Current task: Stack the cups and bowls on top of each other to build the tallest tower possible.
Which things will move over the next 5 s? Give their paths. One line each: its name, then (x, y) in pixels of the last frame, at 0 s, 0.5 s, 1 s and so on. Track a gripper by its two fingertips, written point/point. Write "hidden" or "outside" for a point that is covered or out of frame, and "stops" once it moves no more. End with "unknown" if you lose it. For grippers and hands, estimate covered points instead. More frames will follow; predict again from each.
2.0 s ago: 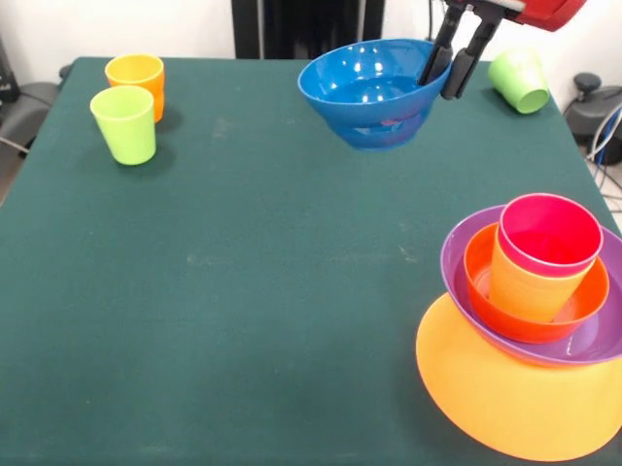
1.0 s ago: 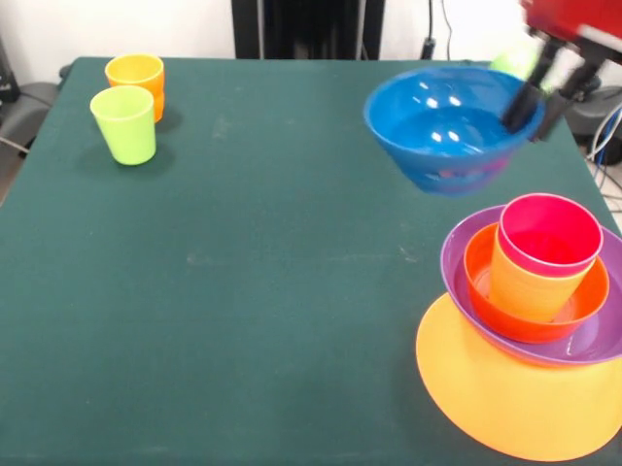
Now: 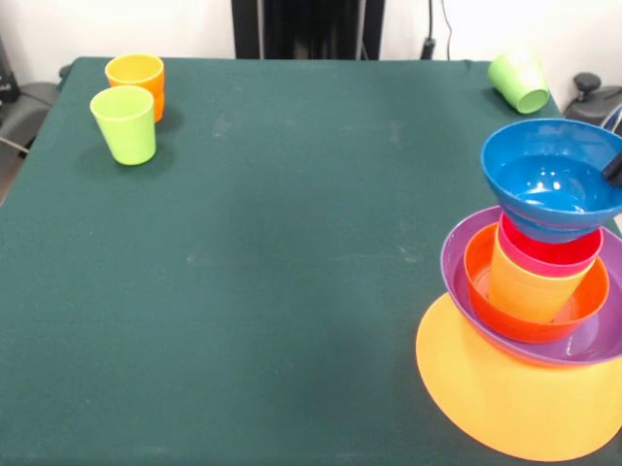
blue bowl: (561, 179) (590, 161) (602, 161) (603, 173) (609, 181) (613, 186) (617, 197) (620, 209) stops

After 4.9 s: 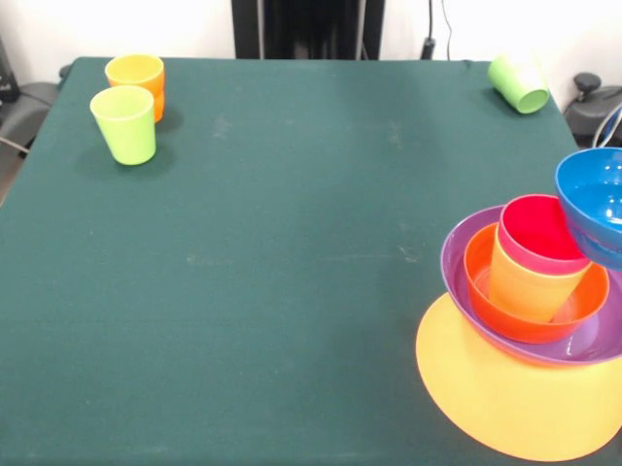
blue bowl: (620, 208) (620, 208) (604, 207) (580, 202) (566, 186) (547, 167) (541, 162) (549, 163) (549, 181) (556, 197) (578, 197)
robot gripper: outside outside outside outside outside (604, 175)/(620, 191) (593, 167)/(618, 184) (601, 170)/(620, 186) (603, 186)/(620, 203) (608, 202)/(620, 218) outside

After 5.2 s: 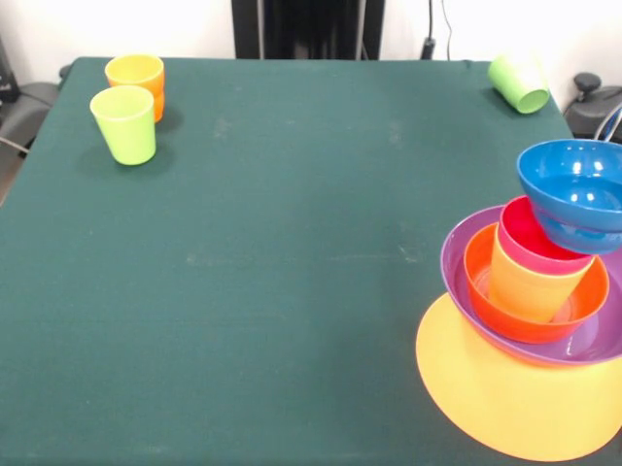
blue bowl: (590, 195) (579, 184) (553, 193) (551, 203) (568, 204) (572, 204) (568, 206) (562, 209) stops
robot gripper: outside (616, 184)/(620, 201) (601, 197)/(616, 213) (597, 206)/(614, 222) (615, 205)/(620, 221) (618, 205)/(620, 220) (608, 202)/(620, 223) (591, 199)/(620, 228) (591, 198)/(620, 227) (596, 184)/(620, 212) (612, 131)/(620, 158)

